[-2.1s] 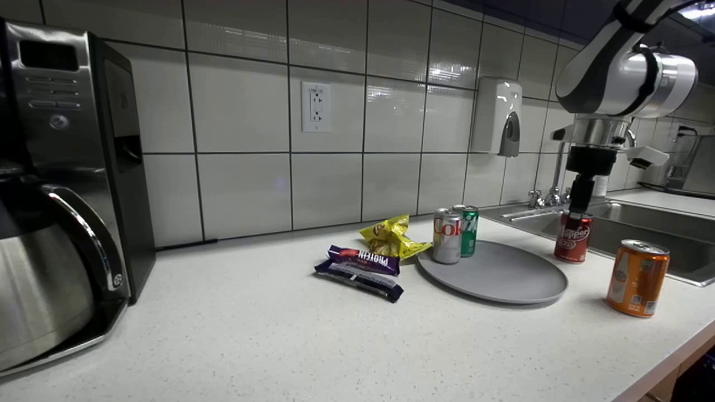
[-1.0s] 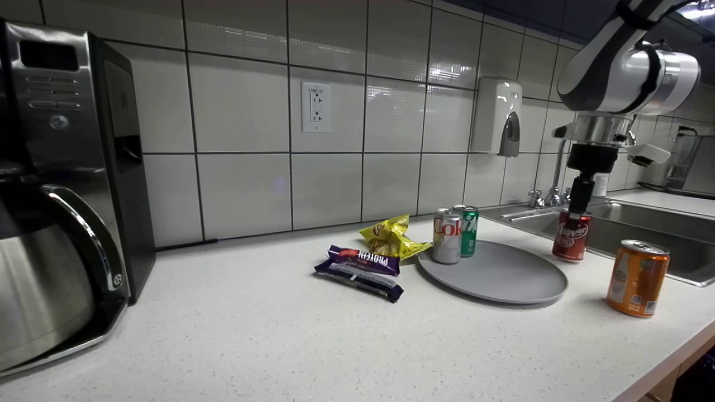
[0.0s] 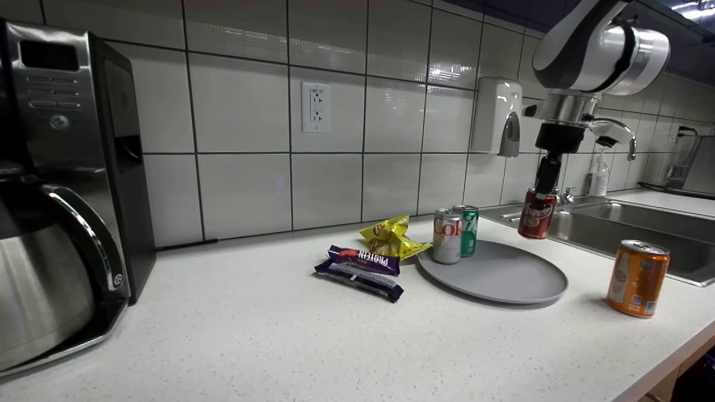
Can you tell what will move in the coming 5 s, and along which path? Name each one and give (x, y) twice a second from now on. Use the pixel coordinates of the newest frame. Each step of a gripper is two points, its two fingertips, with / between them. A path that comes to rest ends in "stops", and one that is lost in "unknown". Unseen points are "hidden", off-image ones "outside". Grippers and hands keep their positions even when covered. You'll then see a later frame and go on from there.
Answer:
red Dr Pepper can: (536, 213) (514, 211) (500, 218) (498, 225) (497, 229) (496, 234) stops
gripper: (536, 204)/(538, 210) (513, 201)/(515, 207) (500, 208)/(502, 214) (497, 214)/(499, 221) (496, 218)/(498, 225) (494, 214)/(498, 224) (493, 211)/(497, 221) (496, 207)/(499, 217) (504, 207)/(509, 217) (520, 203)/(525, 213) (535, 202)/(541, 213)

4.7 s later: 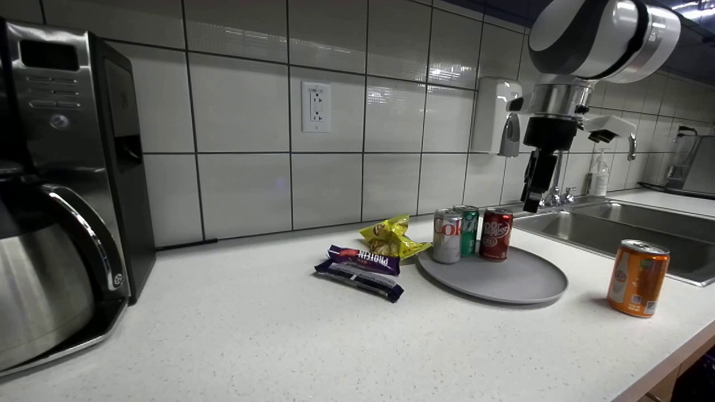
gripper: (525, 203)/(531, 213) (539, 203)/(546, 214) (551, 210)/(554, 221) (559, 217)/(557, 229) (560, 223)/(557, 238) (563, 232)/(559, 247) (565, 239)/(560, 255) (567, 243)/(559, 258) (567, 245)/(559, 261) (568, 248)/(559, 265) (577, 248)/(568, 265)

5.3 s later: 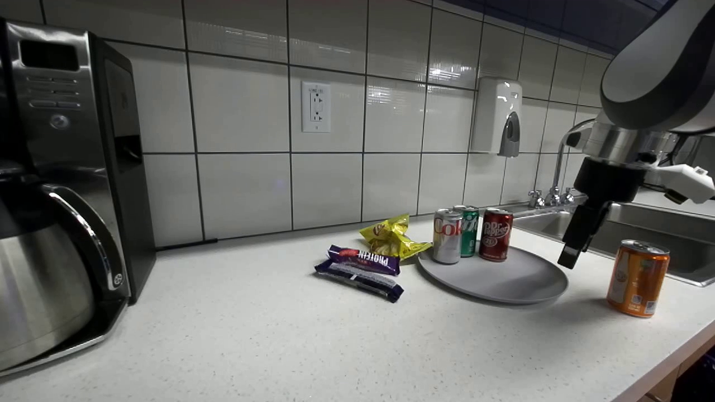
gripper: (577, 250)/(568, 267) (577, 250)/(568, 267) (577, 250)/(568, 267) (578, 250)/(569, 266) (585, 245)/(574, 261) (590, 249)/(579, 265) (604, 251)/(593, 267) (613, 247)/(602, 262) stops

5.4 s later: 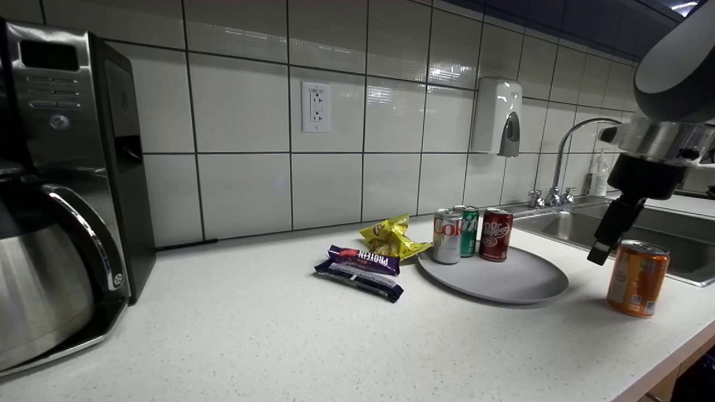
gripper: (607, 247)/(598, 263) (600, 247)/(592, 264) (599, 247)/(591, 264) (599, 249)/(592, 265) (600, 250)/(592, 266) (600, 248)/(592, 264) (597, 236)/(588, 251) (602, 231)/(594, 243) (614, 229)/(605, 240) (629, 233)/(621, 245) (635, 237)/(628, 248)

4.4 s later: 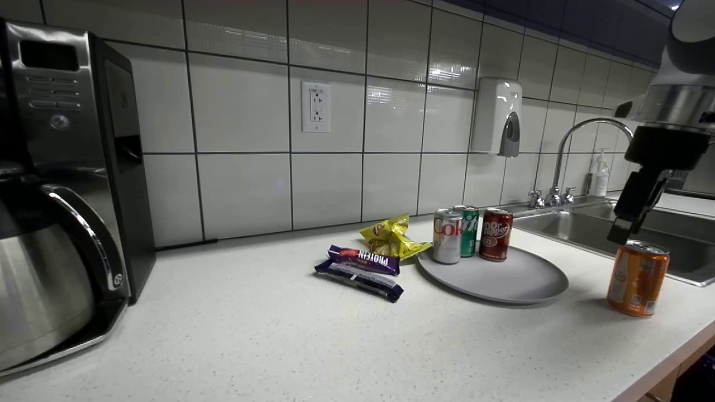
orange soda can: (638, 278) (638, 278) (638, 278) (638, 278) (638, 278) (638, 278) (638, 278) (638, 278) (636, 275) (628, 264) (619, 248)
gripper: (627, 231)/(619, 243) (633, 236)/(626, 248) (642, 240)/(635, 251) (647, 247)/(640, 258) (650, 254)/(644, 265) (652, 260)/(646, 272) (652, 261)/(645, 274) (652, 262)/(644, 276) (647, 268)/(642, 278) (641, 261)/(635, 271) (630, 240)/(623, 249)

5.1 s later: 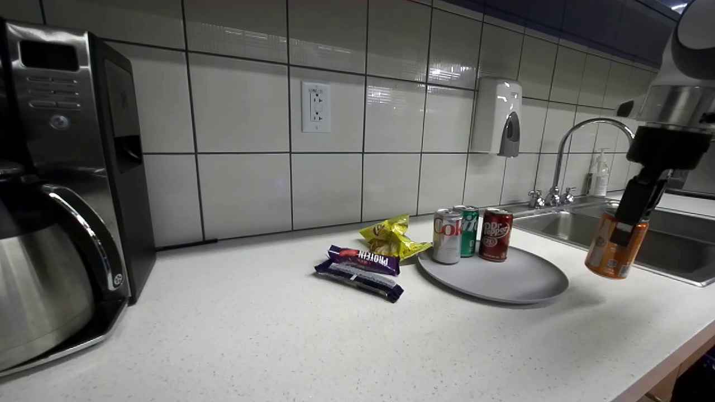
orange soda can: (617, 242) (602, 236) (581, 229) (562, 233) (545, 238) (540, 244) (539, 247) stops
gripper: (627, 235)/(620, 244) (612, 229)/(607, 239) (589, 221)/(585, 231) (569, 223)/(564, 233) (553, 229)/(549, 239) (547, 235)/(543, 246) (547, 232)/(541, 245) (548, 223)/(541, 238) (557, 213)/(548, 227) (570, 211)/(563, 224) (591, 207)/(585, 221)

